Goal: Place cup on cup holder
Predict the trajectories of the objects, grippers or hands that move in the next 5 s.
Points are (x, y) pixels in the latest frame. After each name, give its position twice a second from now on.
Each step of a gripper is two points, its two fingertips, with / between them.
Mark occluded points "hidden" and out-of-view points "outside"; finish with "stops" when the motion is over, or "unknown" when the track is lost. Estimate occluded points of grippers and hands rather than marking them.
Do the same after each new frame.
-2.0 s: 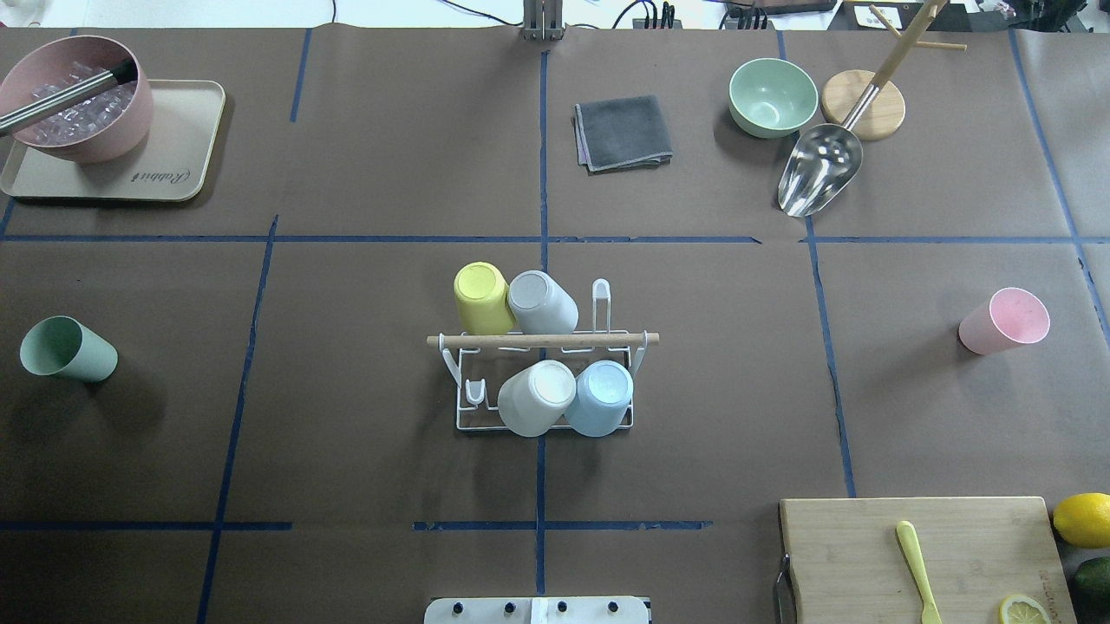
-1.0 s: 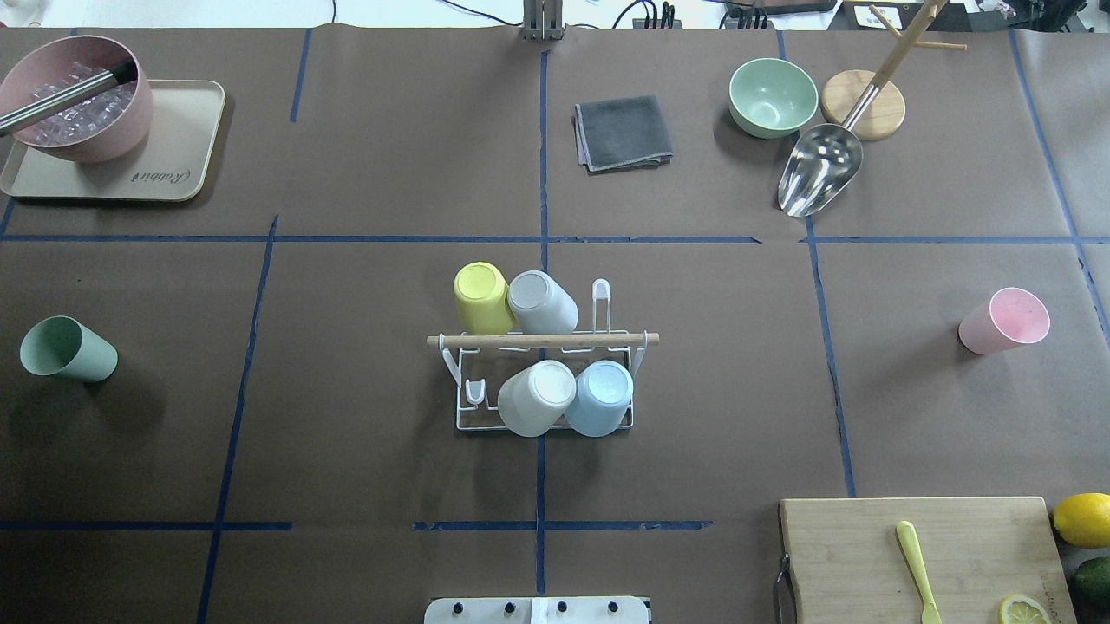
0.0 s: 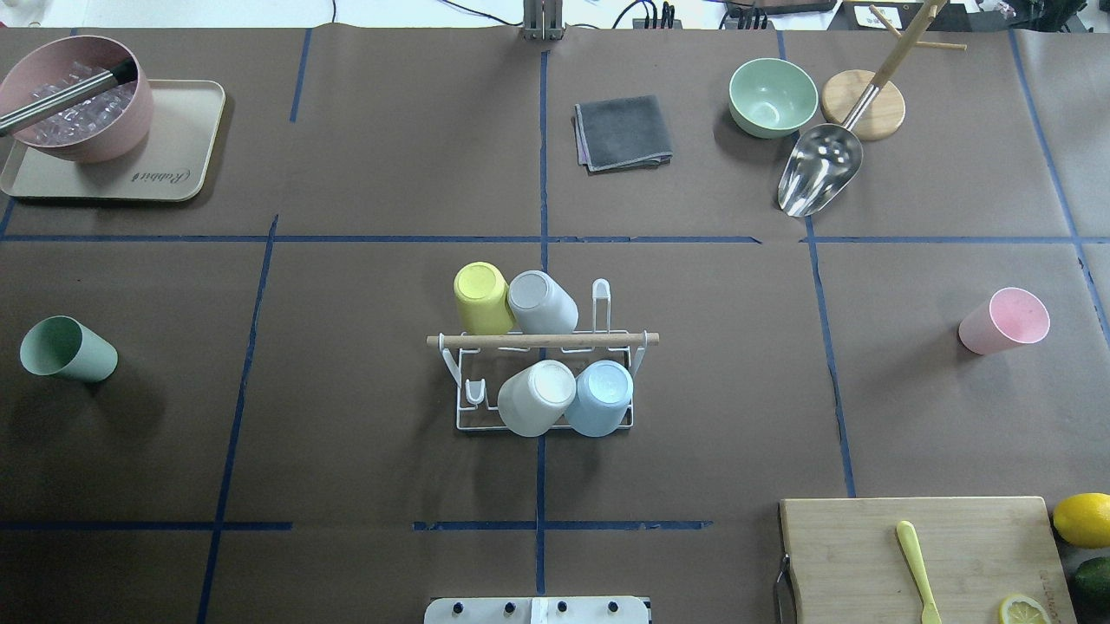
robot's left gripper: outside outside outside (21, 220)/(79, 249) (55, 227)/(111, 260) (76, 256)/(130, 286) (81, 287)/(132, 317) (75, 305)/(125, 334) (58, 317)/(112, 344) (50, 326)/(106, 350) (44, 333)/(101, 355)
robot's right gripper: outside outside outside outside (1052, 248)/outside (943, 266)/(1000, 227) (929, 301)/(971, 253) (950, 308)/(980, 255) (970, 319)/(995, 263) (965, 325)/(987, 269) (966, 328)/(989, 274)

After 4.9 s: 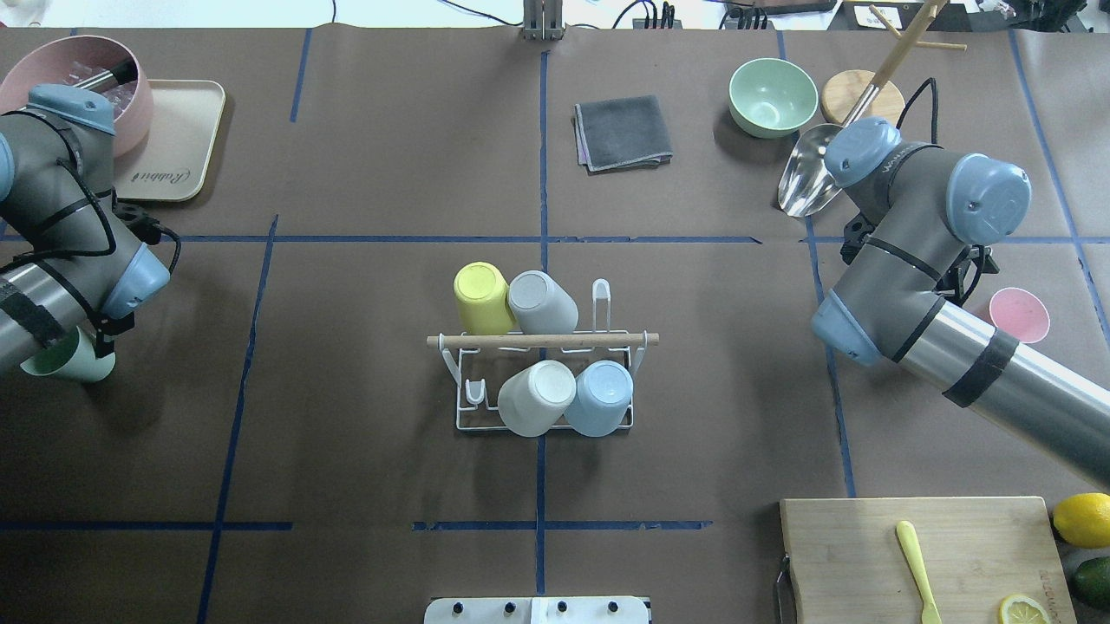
green cup: (69, 350) (69, 350) (69, 352) (67, 356) (66, 360) (66, 355) (80, 320) (138, 261) (208, 202) (270, 159) (319, 139)
pink cup: (1004, 321) (1004, 321) (1004, 321) (1004, 321) (1004, 321) (1004, 321) (1007, 322) (1009, 324) (1011, 323) (1010, 300) (929, 260)
robot's left gripper: (44, 332)/(102, 355) (49, 347)/(108, 366) (47, 357)/(108, 376) (41, 362)/(102, 380) (42, 365)/(99, 382) (48, 365)/(92, 378) (68, 322)/(109, 340) (130, 256)/(167, 281) (205, 198)/(235, 229) (273, 151)/(304, 185) (327, 121)/(352, 161)
robot's right gripper: (967, 328)/(990, 274) (967, 329)/(991, 276) (976, 330)/(1003, 279) (975, 337)/(1004, 288) (979, 345)/(1009, 296) (987, 353)/(1017, 305) (992, 360)/(1022, 311) (994, 363)/(1024, 314) (1002, 361)/(1024, 321) (1006, 333)/(1028, 295) (914, 294)/(935, 257)

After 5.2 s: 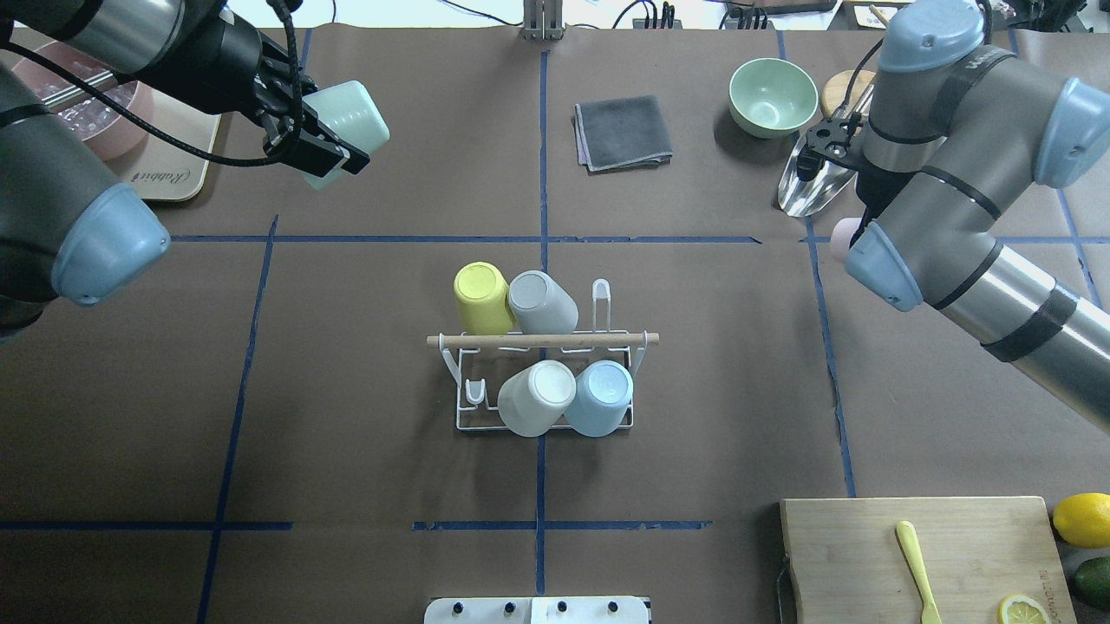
green cup: (340, 132) (357, 181) (375, 231) (392, 281) (416, 299) (432, 317) (438, 337) (445, 358) (454, 362) (464, 365) (468, 373)
pink cup: (876, 243) (794, 223) (712, 203) (630, 182) (617, 208) (611, 228) (604, 238) (597, 247) (593, 256) (589, 264) (590, 271)
robot's left gripper: (347, 122)/(367, 167) (398, 131)/(410, 188) (454, 194)/(473, 257) (418, 251)/(436, 314) (437, 275)/(452, 331) (461, 300)/(478, 356) (470, 332)/(486, 388) (467, 331)/(484, 386) (473, 327)/(492, 378) (482, 337)/(501, 387) (482, 341)/(501, 391)
robot's right gripper: (859, 273)/(878, 238) (755, 205)/(778, 173) (669, 174)/(691, 136) (592, 215)/(614, 169) (591, 246)/(611, 200) (574, 271)/(595, 225) (565, 281)/(588, 235) (565, 277)/(589, 231) (565, 278)/(588, 234) (559, 290)/(581, 246) (558, 295)/(581, 251)

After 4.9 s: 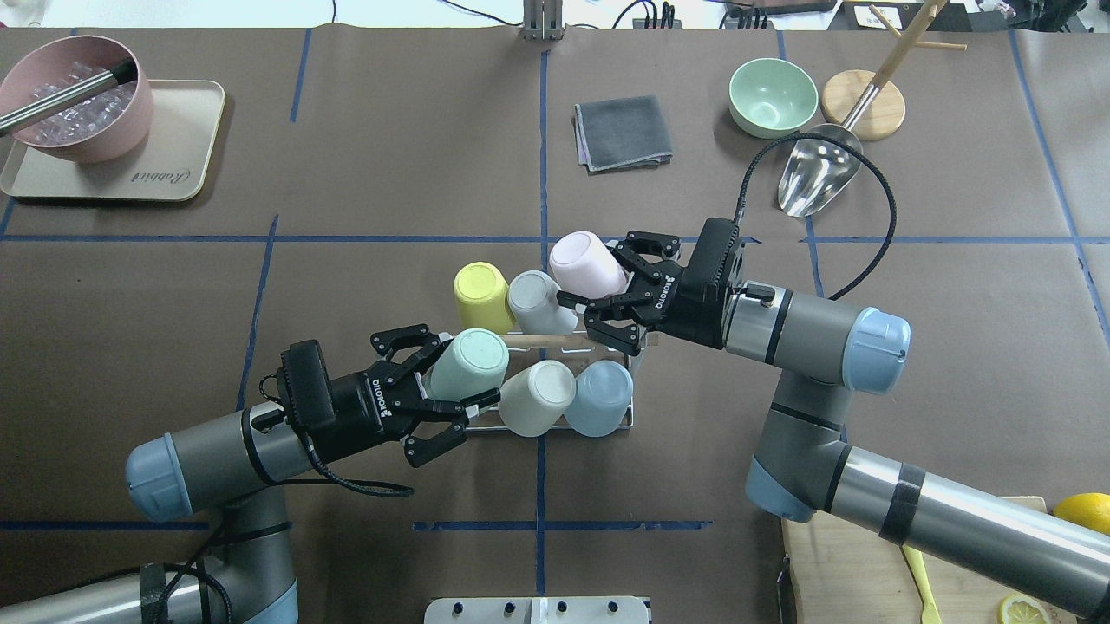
green cup: (467, 367) (480, 410) stops
pink cup: (588, 267) (600, 295) stops
robot's left gripper: (482, 341)/(502, 391) (465, 333)/(492, 405) (466, 319)/(494, 393) (434, 251)/(473, 330) (367, 238)/(415, 317) (306, 252)/(357, 326) (205, 248)/(257, 312) (113, 237)/(170, 277) (25, 217)/(89, 235) outside outside
robot's right gripper: (558, 295)/(580, 251) (562, 303)/(593, 244) (567, 284)/(601, 229) (653, 223)/(702, 183) (834, 171)/(894, 156) (1057, 201)/outside outside outside outside outside outside

